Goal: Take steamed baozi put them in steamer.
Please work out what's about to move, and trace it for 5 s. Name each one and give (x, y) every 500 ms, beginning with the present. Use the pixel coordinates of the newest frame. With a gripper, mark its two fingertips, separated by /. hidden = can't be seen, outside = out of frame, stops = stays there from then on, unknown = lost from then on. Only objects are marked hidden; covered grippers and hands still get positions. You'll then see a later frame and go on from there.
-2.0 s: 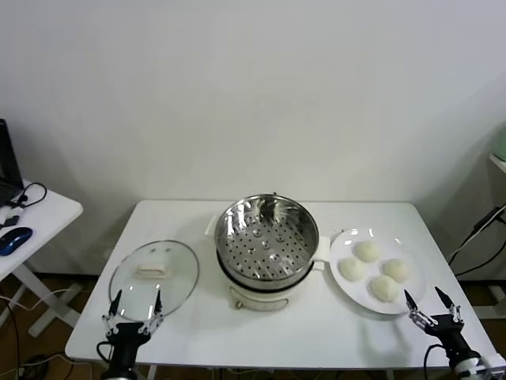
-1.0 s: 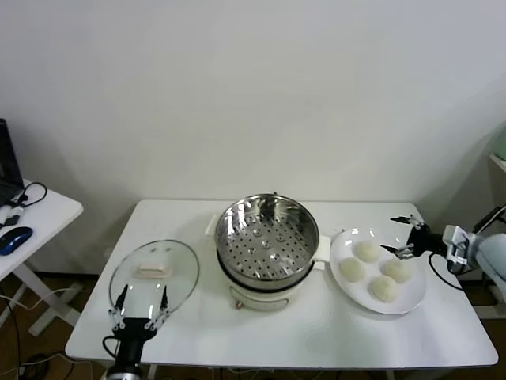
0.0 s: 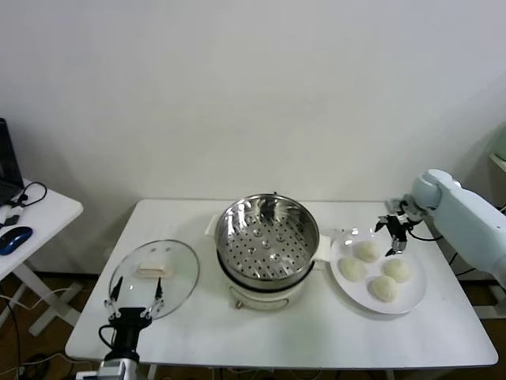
white steamed baozi: (367, 251) (367, 251) (367, 251) (367, 250) (365, 234) (340, 213) (300, 196) (277, 216) (268, 222) stops
robot's left gripper: (120, 280)/(156, 280) (117, 280)/(154, 279) (117, 281)/(153, 280) (116, 283)/(153, 282) (114, 283)/(151, 282) (118, 286)/(155, 285) (118, 286)/(156, 286) (114, 294)/(152, 293) (116, 294)/(153, 293) (115, 295)/(153, 294) (117, 290)/(154, 289)
robot's right gripper: (372, 234)/(382, 259) (364, 241)/(373, 265) (363, 241)/(371, 264) (363, 242)/(370, 263) (359, 222)/(368, 243) (321, 180)/(336, 201) (279, 200)/(303, 214) (260, 218)/(284, 225) (253, 224)/(279, 229) (255, 218)/(283, 222) (297, 198)/(323, 216)

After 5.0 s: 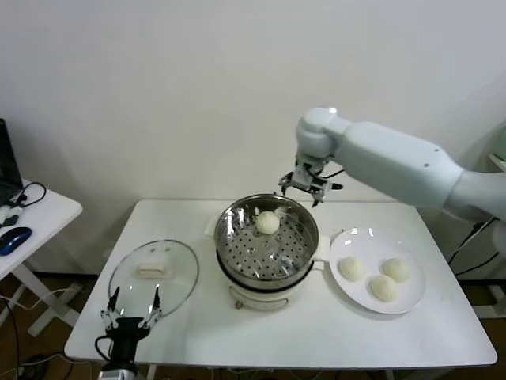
white steamed baozi: (352, 268) (352, 268) (352, 268) (352, 268) (351, 268) (351, 262) (350, 247) (326, 198) (278, 195) (252, 219) (245, 235)
robot's left gripper: (117, 290)/(154, 289) (110, 287)/(149, 285) (107, 292)/(146, 290) (108, 296)/(146, 293) (111, 295)/(149, 293) (111, 295)/(150, 292) (110, 293)/(149, 290) (112, 286)/(151, 284) (112, 284)/(152, 281) (110, 283)/(149, 280) (107, 285)/(146, 281)
robot's right gripper: (297, 198)/(323, 216) (342, 218)/(357, 244) (350, 250)/(362, 276) (348, 254)/(357, 280) (346, 257)/(355, 282) (347, 259)/(354, 282) (347, 237)/(351, 259) (319, 178)/(320, 200) (269, 189)/(269, 210) (244, 217)/(247, 239) (243, 230)/(246, 252)

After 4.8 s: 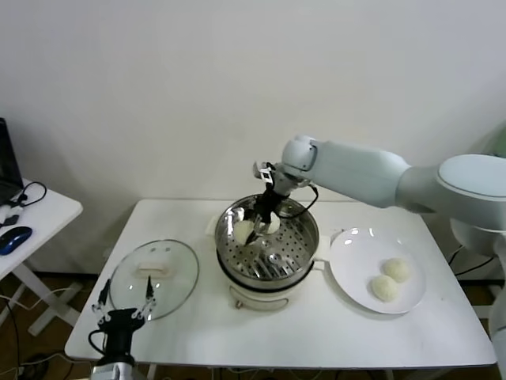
white steamed baozi: (245, 232) (245, 240) (245, 243) stops
robot's right gripper: (243, 226)/(246, 248) (242, 233)/(246, 256) (243, 232)/(248, 257) (271, 210)/(281, 236) (339, 218)/(354, 246) (370, 250)/(384, 279) (379, 268)/(391, 296) (375, 274)/(387, 301) stops

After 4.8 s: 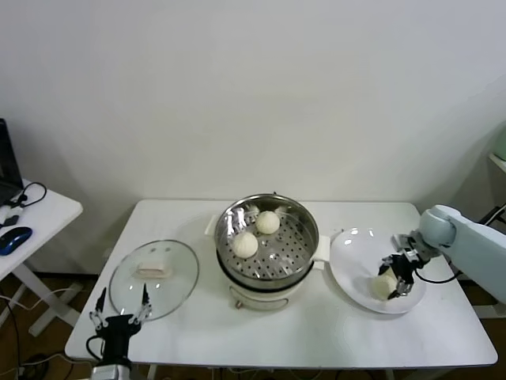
white steamed baozi: (384, 287) (375, 268) (360, 246) (327, 207) (293, 228) (271, 253) (268, 262) stops
robot's left gripper: (103, 291)/(142, 286) (103, 291)/(142, 287) (107, 290)/(145, 286) (111, 289)/(149, 285) (108, 291)/(147, 287) (113, 289)/(151, 285) (115, 289)/(152, 285) (116, 288)/(153, 284) (117, 287)/(154, 283) (116, 282)/(153, 279) (115, 276)/(152, 273)
robot's right gripper: (377, 277)/(387, 300) (375, 275)/(383, 297) (350, 227)/(362, 248) (314, 203)/(336, 221) (278, 229)/(303, 236) (256, 257)/(282, 260) (256, 266)/(282, 267) (258, 269)/(286, 270) (254, 264)/(287, 265) (278, 231)/(311, 236) (344, 223)/(371, 247)

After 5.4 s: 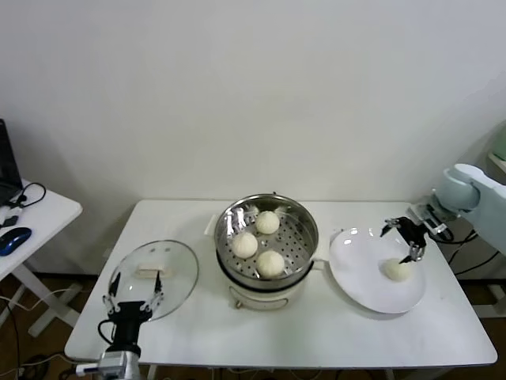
white steamed baozi: (397, 269) (397, 269) (397, 269) (397, 269) (400, 268) (364, 239) (329, 210) (299, 210) (289, 230) (291, 233) (293, 236)
robot's left gripper: (118, 275)/(155, 273) (116, 279)/(153, 277) (122, 278)/(159, 275) (122, 279)/(159, 276) (122, 278)/(159, 275) (128, 277)/(164, 274) (140, 271)/(176, 270) (142, 268)/(178, 266) (143, 268)/(179, 267) (145, 267)/(181, 266) (149, 264)/(184, 263)
robot's right gripper: (380, 238)/(398, 265) (397, 253)/(409, 280) (396, 258)/(405, 285) (390, 258)/(398, 284) (394, 260)/(400, 282) (383, 233)/(387, 254) (333, 196)/(336, 217) (288, 201)/(291, 222) (285, 223)/(288, 243) (288, 227)/(292, 247) (290, 229)/(294, 250)

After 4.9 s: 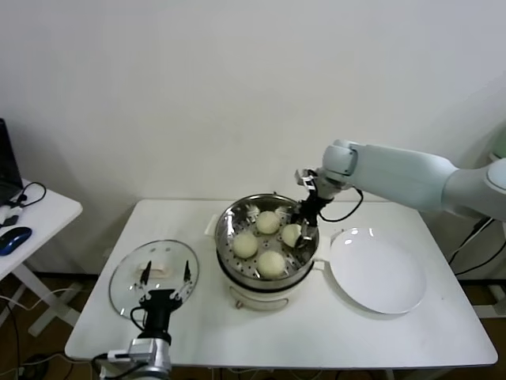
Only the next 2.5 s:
robot's left gripper: (149, 264)/(184, 263) (148, 264)/(184, 263) (147, 263)/(182, 262) (136, 260)/(173, 259) (133, 259)/(170, 261) (130, 256)/(168, 258)
robot's right gripper: (290, 228)/(294, 249) (288, 227)/(294, 251) (285, 206)/(290, 231) (300, 183)/(298, 210) (327, 174)/(314, 200) (354, 179)/(329, 196)

